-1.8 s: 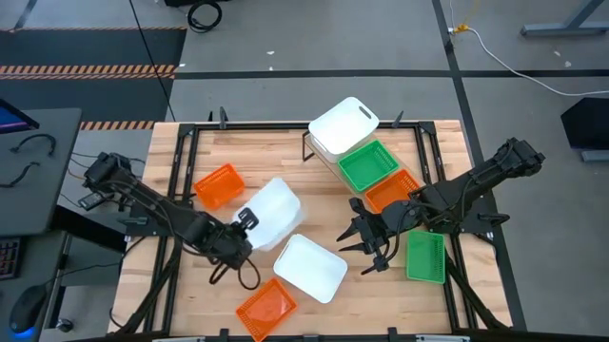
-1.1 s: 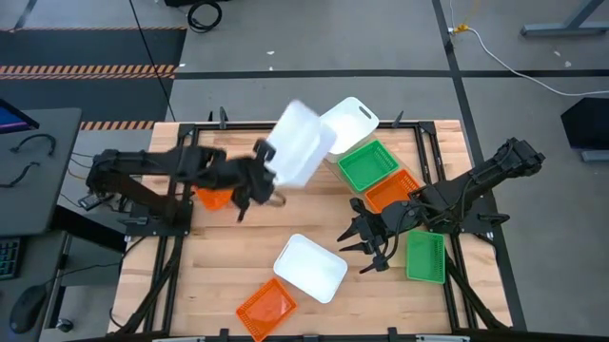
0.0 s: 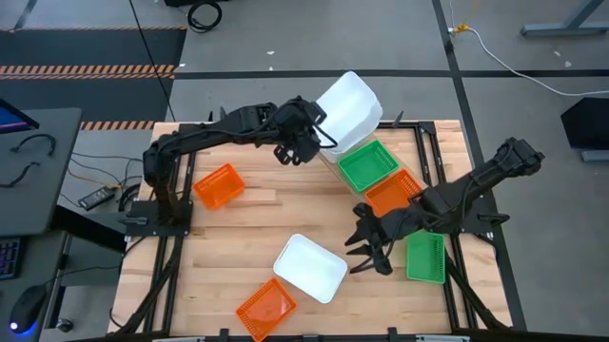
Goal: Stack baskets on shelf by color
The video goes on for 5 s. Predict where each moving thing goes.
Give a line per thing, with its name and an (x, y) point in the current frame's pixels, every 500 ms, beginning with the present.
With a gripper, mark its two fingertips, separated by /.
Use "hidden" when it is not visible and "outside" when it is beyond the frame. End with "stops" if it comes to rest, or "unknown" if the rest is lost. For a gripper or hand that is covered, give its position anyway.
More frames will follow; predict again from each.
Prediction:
robot's left gripper: (316, 135)/(316, 135) (319, 135)/(319, 135) (318, 133)/(318, 133) (319, 130)/(316, 133) (319, 130)/(316, 133) (321, 128)/(317, 133) (322, 130)/(317, 134) (320, 128)/(316, 133) (320, 130)/(316, 135) (324, 123)/(317, 133) (319, 114)/(314, 123)
robot's right gripper: (346, 254)/(344, 246) (350, 259)/(347, 251) (350, 259)/(348, 251) (350, 259)/(348, 251) (350, 259)/(348, 251) (350, 259)/(348, 251) (353, 264)/(351, 255) (367, 233)/(366, 225) (369, 219)/(369, 211) stops

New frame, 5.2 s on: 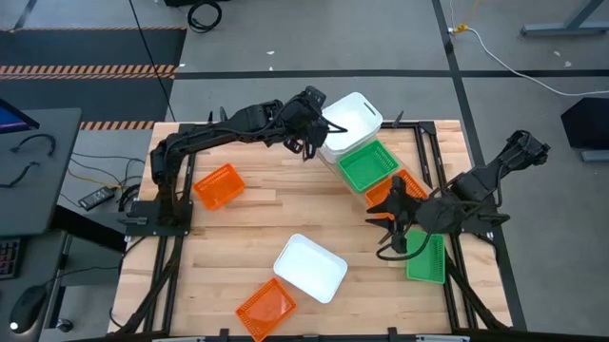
robot's left gripper: (321, 113)/(317, 121) (318, 122)/(317, 130) (303, 183)/(301, 191) (314, 182)/(314, 191) (297, 175)/(298, 184) (297, 180)/(297, 189) (296, 181)/(297, 190) (295, 184)/(296, 192) (294, 183)/(294, 191) (293, 183)/(294, 191) (266, 185)/(268, 192)
robot's right gripper: (365, 220)/(366, 212) (362, 224)/(363, 216) (364, 233)/(364, 225) (363, 237)/(363, 229) (374, 259)/(372, 252) (424, 320)/(424, 315) (440, 335)/(442, 330) (433, 290)/(434, 285) (427, 288)/(429, 277) stops

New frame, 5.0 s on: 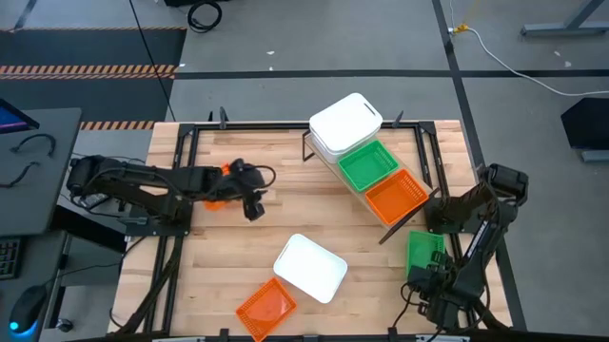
orange plastic basket: (219, 186) (219, 187) (218, 187) (218, 188) (245, 197) (288, 215) (293, 255) (296, 281) (296, 282) (298, 280) (305, 266)
robot's left gripper: (266, 185)/(268, 192) (229, 181)/(234, 187) (223, 192)/(231, 202) (231, 197)/(232, 199) (251, 208)/(251, 209) (280, 227)/(279, 228) (293, 260)/(292, 261) (278, 284)/(277, 284) (282, 282)/(281, 282) (282, 279)/(281, 279) (291, 275)/(282, 279)
robot's right gripper: (424, 291)/(427, 280) (418, 291)/(420, 280) (414, 294)/(417, 283) (412, 299)/(415, 288) (413, 300)/(416, 289) (403, 297)/(401, 284) (362, 272)/(356, 260) (339, 280)/(330, 269) (323, 287)/(314, 276) (317, 286)/(317, 285) (321, 277)/(321, 277)

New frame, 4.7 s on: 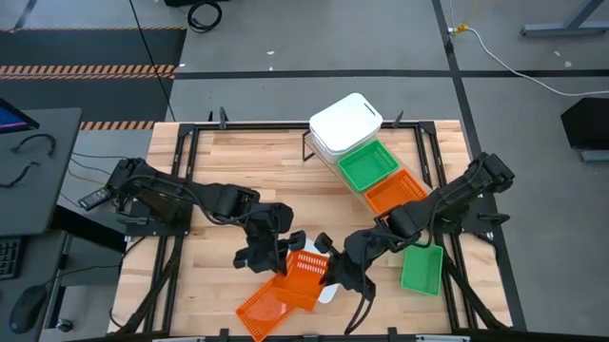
orange plastic basket: (300, 279) (308, 258) (318, 244) (359, 203) (375, 196) (384, 198) (394, 195) stops
robot's left gripper: (286, 277)/(282, 278) (296, 266)/(285, 273) (300, 233)/(290, 245) (291, 206)/(287, 218) (282, 167)/(283, 175) (287, 160)/(288, 164) (286, 169)/(286, 173) stops
robot's right gripper: (319, 284)/(318, 283) (327, 265)/(327, 265) (334, 263)/(333, 263) (363, 221)/(363, 221) (386, 219)/(386, 218) (390, 216)/(389, 216) (405, 211)/(404, 210) stops

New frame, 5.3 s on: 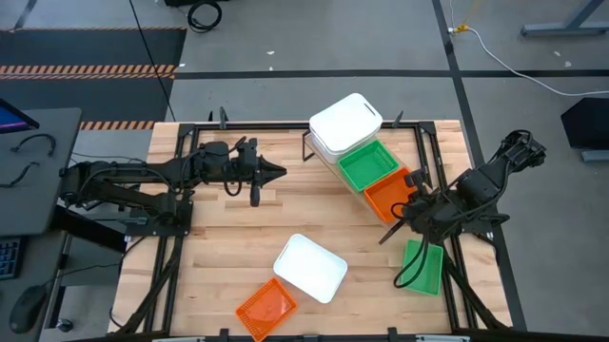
green plastic basket: (422, 267) (422, 267) (422, 267) (422, 267) (420, 270) (419, 273) (416, 278) (407, 289) (398, 300) stops
robot's left gripper: (287, 170)/(287, 173) (286, 172)/(286, 175) (285, 175)/(285, 177) (284, 176)/(285, 178) (284, 188)/(284, 190) stops
robot's right gripper: (406, 211)/(405, 206) (396, 244)/(395, 239) (413, 295)/(414, 291) (419, 313)/(420, 307) (419, 298)/(421, 284) (419, 300)/(422, 286) (392, 312)/(393, 299) (379, 310)/(378, 296) (409, 329)/(407, 315) (406, 328)/(403, 314) (397, 323)/(396, 316)

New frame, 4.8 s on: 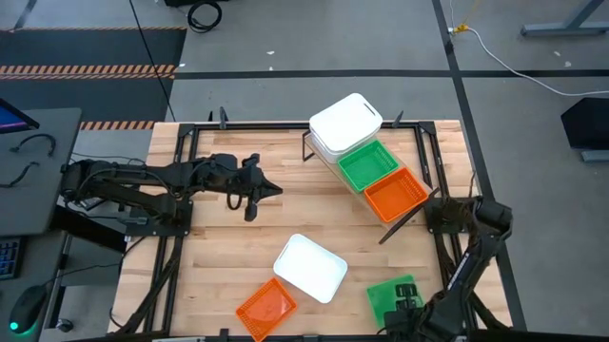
green plastic basket: (397, 306) (394, 302) (367, 270) (342, 225) (327, 173) (350, 166) (371, 162) (373, 159) (371, 160) stops
robot's right gripper: (401, 328)/(399, 315) (393, 318)/(393, 317) (369, 296)/(368, 295) (341, 240)/(341, 239) (336, 193)/(335, 192) (359, 183)/(358, 182) (381, 178)/(380, 177) (383, 175)/(383, 174) (379, 177)/(378, 176) stops

